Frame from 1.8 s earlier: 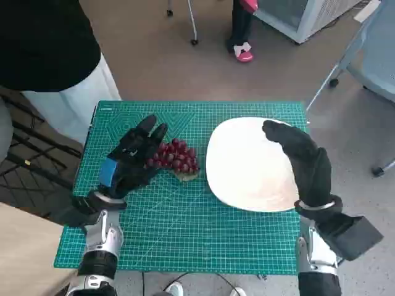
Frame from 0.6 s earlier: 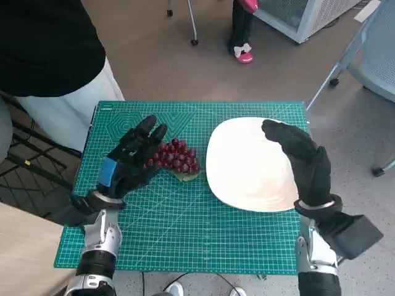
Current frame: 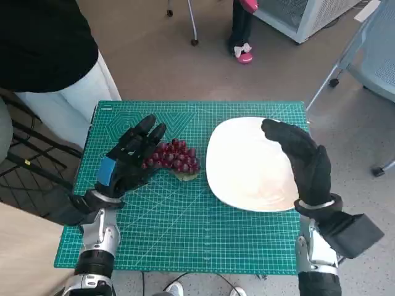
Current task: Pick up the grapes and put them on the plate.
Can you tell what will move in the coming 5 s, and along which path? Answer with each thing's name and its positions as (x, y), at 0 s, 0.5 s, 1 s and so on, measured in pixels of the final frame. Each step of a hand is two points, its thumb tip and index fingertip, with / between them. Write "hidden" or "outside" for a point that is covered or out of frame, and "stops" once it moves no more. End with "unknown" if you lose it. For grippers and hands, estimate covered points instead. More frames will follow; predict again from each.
left robot hand: (157, 168)/(152, 117) (164, 168)/(162, 115) (169, 169)/(174, 112) (174, 169)/(183, 119) (174, 170)/(185, 128) (173, 172)/(184, 133) (171, 174)/(179, 134) (170, 174)/(177, 136) (170, 174)/(178, 137) stops

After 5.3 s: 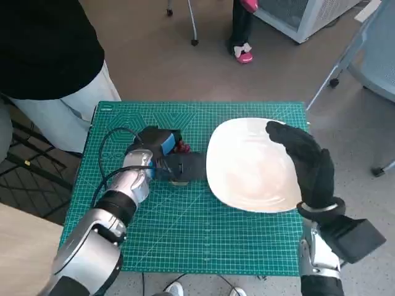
bunch of red grapes: (170, 160) (169, 161) (168, 159) (168, 153) (173, 140) (173, 132) (177, 134) (204, 130) (229, 129) (247, 133) (258, 138)
left robot hand: (171, 171)/(180, 139) (170, 171)/(179, 140) (170, 168)/(179, 139) (171, 162)/(182, 134) (172, 150)/(185, 123) (171, 143)/(183, 112) (175, 145)/(187, 115) (199, 142)/(216, 112) (223, 141)/(244, 111) (241, 146)/(264, 117) (251, 149)/(275, 121)
right robot hand: (325, 151)/(268, 126) (323, 151)/(268, 126) (323, 150)/(267, 126) (323, 150)/(267, 126) (323, 149)/(267, 125) (323, 148)/(266, 124) (323, 148)/(266, 124) (327, 151)/(269, 126) (333, 155)/(275, 128) (353, 163)/(294, 131) (362, 169)/(303, 133)

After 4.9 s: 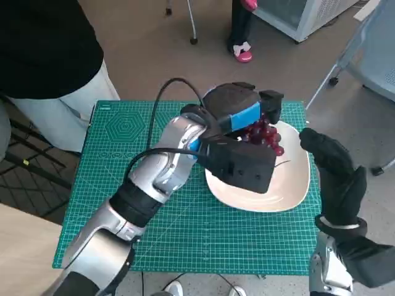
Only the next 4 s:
bunch of red grapes: (257, 137) (261, 142) (260, 160) stops
left robot hand: (251, 149)/(274, 121) (255, 152)/(280, 123) (253, 154)/(285, 112) (245, 144)/(265, 94) (216, 131)/(218, 77) (176, 136)/(167, 83) (164, 141)/(152, 89) (167, 144)/(158, 92) (167, 146)/(158, 93)
right robot hand: (362, 168)/(302, 133) (364, 170)/(305, 134) (359, 170)/(302, 135) (354, 165)/(297, 132) (349, 160)/(293, 127) (343, 153)/(286, 122) (336, 147)/(280, 119) (335, 142)/(277, 116) (336, 141)/(277, 114)

